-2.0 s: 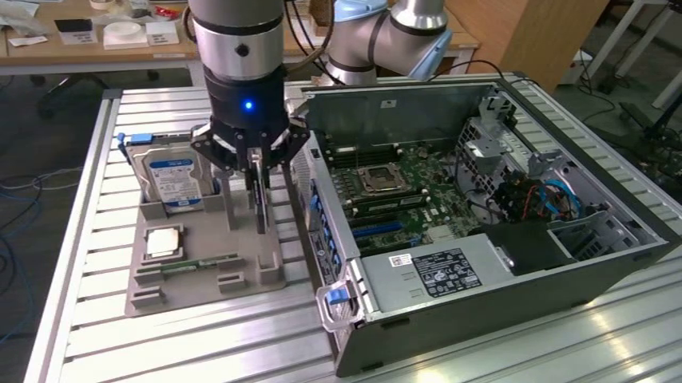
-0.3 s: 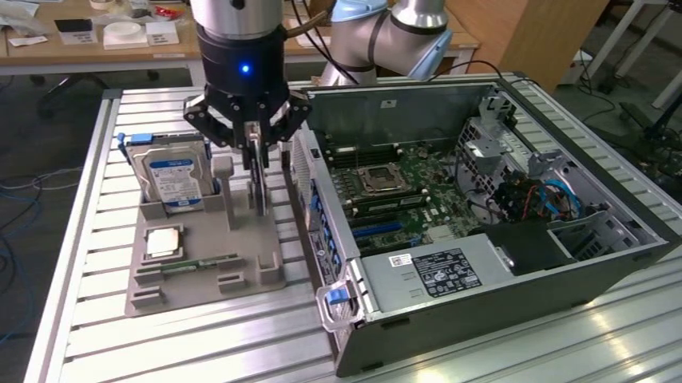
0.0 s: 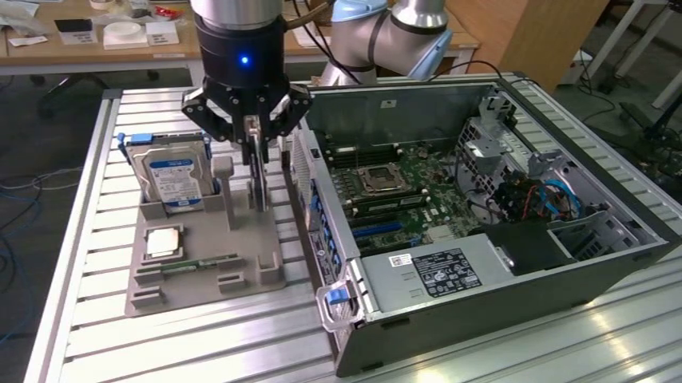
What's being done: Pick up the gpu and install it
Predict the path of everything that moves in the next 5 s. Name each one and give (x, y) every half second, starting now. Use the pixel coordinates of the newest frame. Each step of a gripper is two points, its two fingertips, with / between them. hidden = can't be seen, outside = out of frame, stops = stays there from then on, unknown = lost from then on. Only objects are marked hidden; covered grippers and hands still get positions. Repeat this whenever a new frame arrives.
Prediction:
graphics card: (256, 167) (255, 163) (255, 160) (255, 156) (254, 152) (254, 147) (254, 142) (254, 138) stops
gripper: (262, 160)/(248, 161) (262, 155)/(248, 156) (262, 151)/(247, 152) (261, 147)/(247, 149) (261, 142)/(246, 143) (261, 137)/(246, 138) (260, 133)/(245, 134) stops

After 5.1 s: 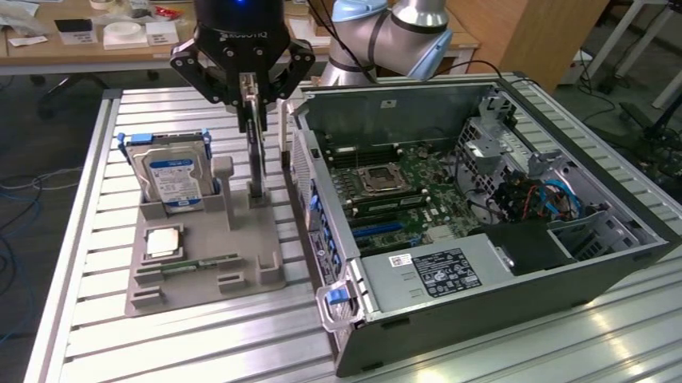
graphics card: (254, 135) (255, 135) (256, 134) (258, 134) (262, 134) (265, 133) (270, 132) (275, 132) (280, 132) (284, 131) (288, 131)
gripper: (260, 127)/(245, 128) (261, 127)/(246, 128) (263, 127)/(248, 128) (265, 127)/(250, 128) (268, 127)/(253, 128) (271, 126)/(256, 127) (275, 126)/(260, 127) (280, 126)/(265, 127) (284, 125)/(270, 126) (288, 125)/(274, 126) (292, 124)/(278, 125)

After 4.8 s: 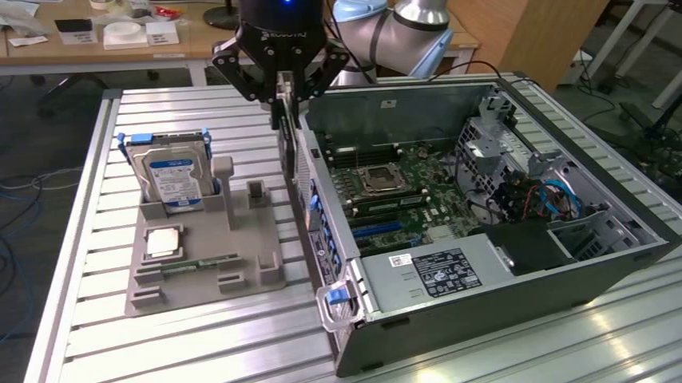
graphics card: (287, 131) (290, 130) (294, 130) (296, 130) (299, 130) (302, 129) (305, 129) (308, 128) (312, 128) (315, 128) (319, 127)
gripper: (291, 125)/(276, 125) (294, 124)/(279, 125) (297, 124)/(282, 125) (300, 124)/(285, 125) (302, 124)/(288, 124) (304, 123)/(290, 124) (308, 123)/(294, 124) (312, 123)/(298, 124) (315, 122)/(300, 123) (317, 122)/(303, 123) (321, 122)/(307, 123)

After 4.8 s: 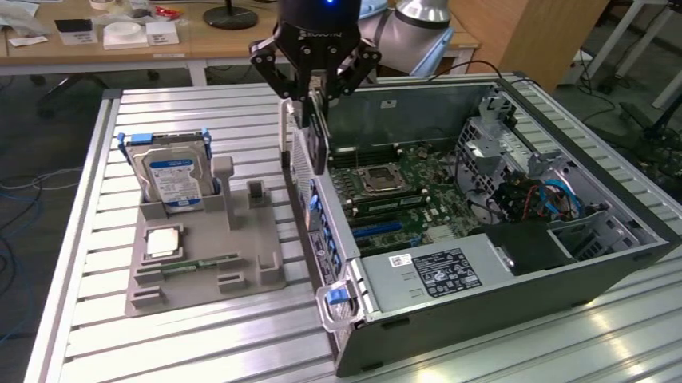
graphics card: (317, 128) (322, 127) (327, 127) (335, 126) (342, 125) (348, 125) (354, 124) (358, 124) (363, 123) (367, 123) (371, 123)
gripper: (319, 122)/(305, 123) (324, 122)/(310, 122) (331, 121)/(317, 122) (338, 120)/(325, 121) (346, 120)/(332, 120) (352, 119)/(338, 120) (357, 119)/(344, 119) (362, 118)/(348, 119) (366, 118)/(353, 119) (370, 118)/(357, 118) (374, 117)/(361, 118)

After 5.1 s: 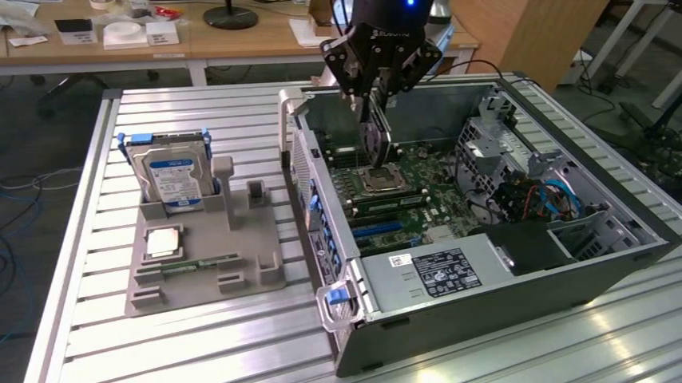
graphics card: (372, 122) (375, 122) (375, 122) (378, 122) (383, 122) (388, 121) (393, 120) (399, 120) (403, 120) (408, 119) (413, 119)
gripper: (375, 117)/(362, 118) (377, 117)/(364, 118) (377, 117)/(364, 118) (379, 117)/(366, 118) (385, 116)/(372, 117) (390, 116)/(378, 117) (396, 115)/(383, 116) (401, 115)/(389, 116) (406, 115)/(394, 115) (411, 114)/(399, 115) (416, 114)/(405, 114)

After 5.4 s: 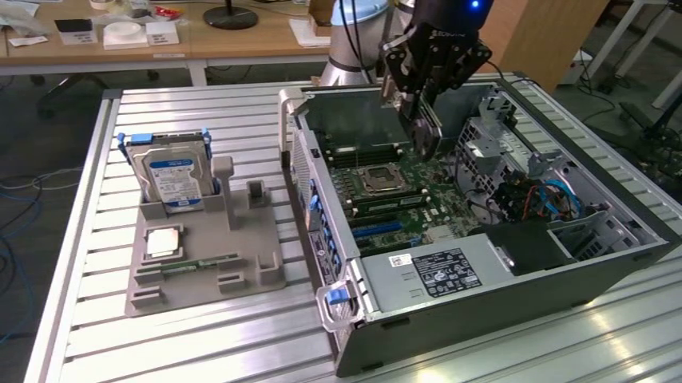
graphics card: (418, 118) (423, 118) (428, 117) (433, 117) (436, 117) (440, 116) (443, 116) (446, 116) (449, 116) stops
gripper: (421, 113)/(410, 114) (427, 113)/(415, 114) (432, 112)/(420, 113) (436, 112)/(424, 113) (440, 112)/(428, 112) (443, 111)/(432, 112) (447, 111)/(436, 112) (450, 111)/(439, 111) (453, 111)/(442, 111) (456, 110)/(445, 111) (459, 110)/(448, 111)

